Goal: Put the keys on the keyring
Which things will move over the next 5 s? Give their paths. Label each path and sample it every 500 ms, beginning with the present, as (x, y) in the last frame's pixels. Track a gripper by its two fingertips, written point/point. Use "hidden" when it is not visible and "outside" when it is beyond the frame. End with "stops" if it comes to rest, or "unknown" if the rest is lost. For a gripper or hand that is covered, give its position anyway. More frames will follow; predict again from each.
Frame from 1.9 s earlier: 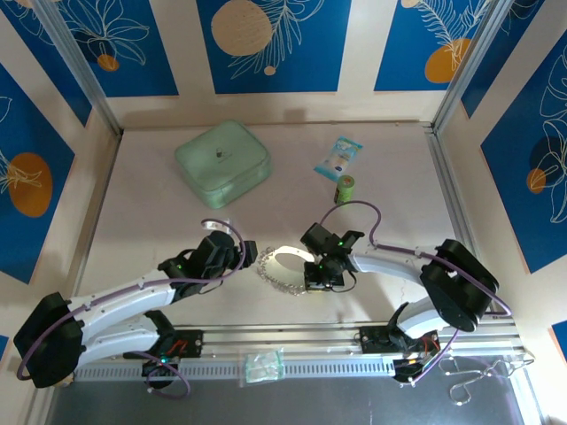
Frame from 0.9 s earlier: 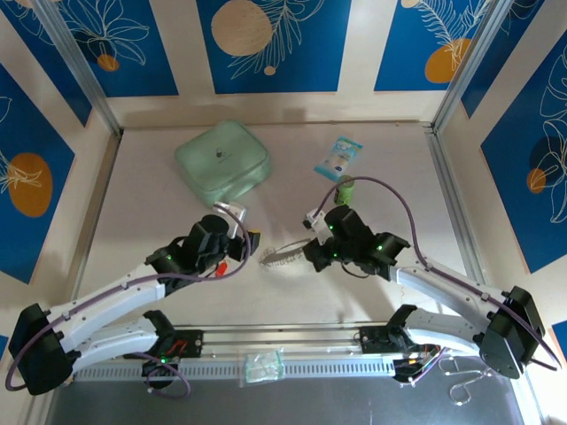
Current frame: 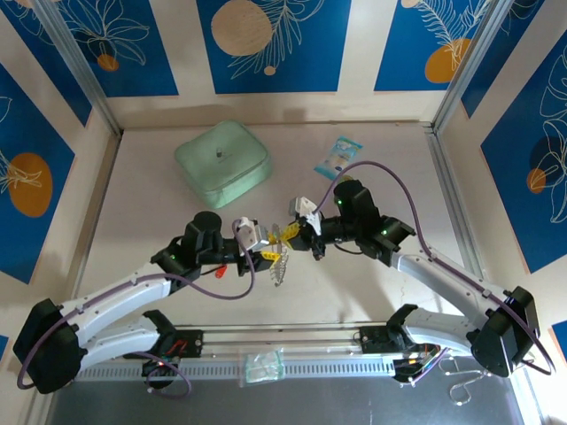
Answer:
metal keyring plate with small rings: (279, 255) (281, 263) (281, 266) (277, 266) (275, 269) (272, 255) (247, 231) (206, 232) (182, 228) (177, 228) (171, 228)
robot's left gripper: (276, 242)/(279, 254) (277, 245)/(279, 255) (279, 252)/(279, 254) (276, 257)/(276, 257) (275, 259)/(275, 259) (273, 250)/(273, 250) (245, 215)/(245, 215) (191, 201)/(191, 201) (177, 206)/(177, 206) (170, 209)/(170, 209) (167, 213)/(167, 213)
robot's right gripper: (281, 238)/(282, 238) (281, 247)/(281, 247) (280, 251)/(280, 251) (295, 248)/(297, 236) (289, 262)/(291, 254) (288, 257)/(290, 247) (285, 248)/(289, 237) (244, 282)/(245, 272) (230, 261)/(234, 253) (229, 254)/(237, 255) (229, 260)/(236, 263)

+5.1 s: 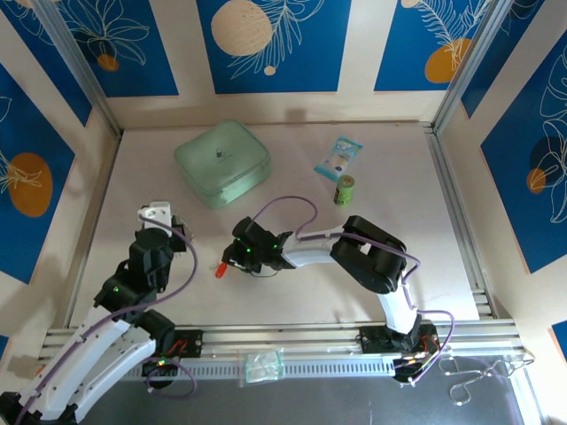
metal keyring plate with small rings: (170, 228) (175, 221) (184, 222) (227, 233) (251, 243) (270, 258) stops
key with red tag: (220, 268) (219, 268) (234, 263) (271, 262) (286, 271) (283, 252) (279, 254) (278, 253) (277, 251) (278, 248) (279, 244)
robot's left gripper: (167, 214)/(167, 214) (167, 214)/(167, 214) (172, 214)/(172, 214) (219, 223)/(219, 223) (256, 243)/(256, 243) (268, 252)/(268, 252) (268, 249)/(268, 249) stops
robot's right gripper: (227, 259)/(233, 262) (227, 259)/(228, 260) (238, 253)/(238, 253) (278, 254)/(278, 254) (286, 262)/(286, 262) (282, 247)/(282, 246) (279, 251)/(279, 250) (276, 246)/(276, 246) (277, 242)/(277, 242) stops

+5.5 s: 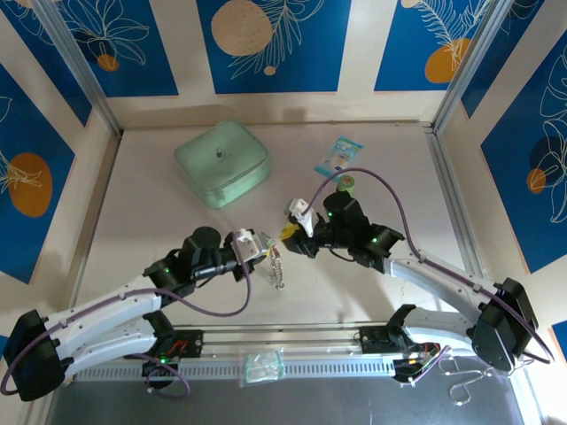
key with red tag: (281, 241) (279, 250) (277, 258) (277, 257) (278, 254) (279, 258) (281, 261) (282, 262) stops
robot's left gripper: (269, 248)/(269, 248) (270, 246)/(270, 246) (269, 249)/(269, 249) (269, 247)/(269, 247) (270, 245)/(270, 245) (272, 247)/(272, 247) (275, 255)/(275, 255) (276, 255)/(276, 255) (273, 251)/(276, 259) (275, 258)/(275, 258) (275, 259)/(275, 259)
robot's right gripper: (282, 237)/(285, 231) (283, 256)/(285, 244) (279, 254)/(281, 244) (280, 253)/(281, 247) (282, 247)/(282, 247) (287, 249)/(289, 237) (282, 254)/(283, 244) (280, 254)/(281, 250) (280, 257)/(280, 256) (279, 257)/(279, 257) (284, 259)/(284, 249)

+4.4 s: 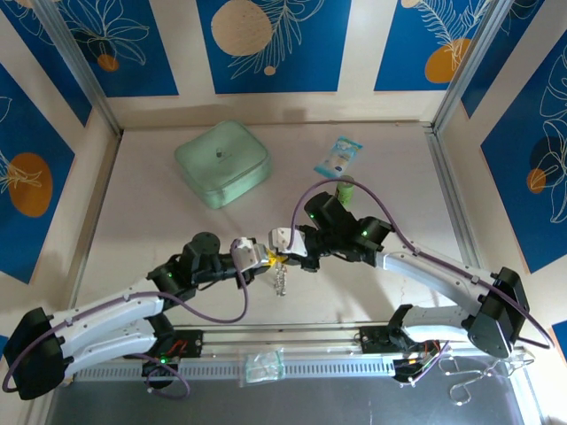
key with red tag: (283, 267) (283, 267) (283, 264) (285, 263) (286, 262) (286, 260) (286, 258) stops
robot's right gripper: (279, 257)/(279, 257) (285, 260)/(285, 249) (279, 256)/(279, 251) (280, 254)/(280, 254) (284, 255)/(284, 248) (291, 249)/(295, 239) (285, 253)/(292, 250) (285, 253)/(289, 251) (289, 250)/(289, 250) (288, 253)/(291, 252) (291, 259)/(295, 248)

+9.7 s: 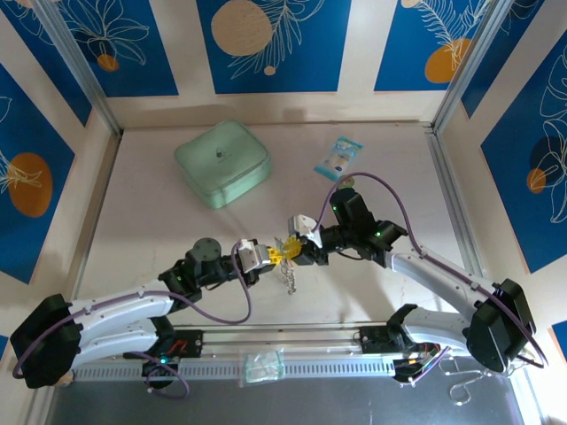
robot's right gripper: (285, 256)/(285, 249) (284, 254)/(284, 254) (285, 254)/(285, 254) (289, 254)/(289, 247) (290, 257)/(292, 250) (288, 256)/(291, 252) (288, 255)/(289, 254) (291, 251)/(291, 251) (288, 253)/(288, 253) (293, 252)/(296, 245) (288, 260)/(288, 252)

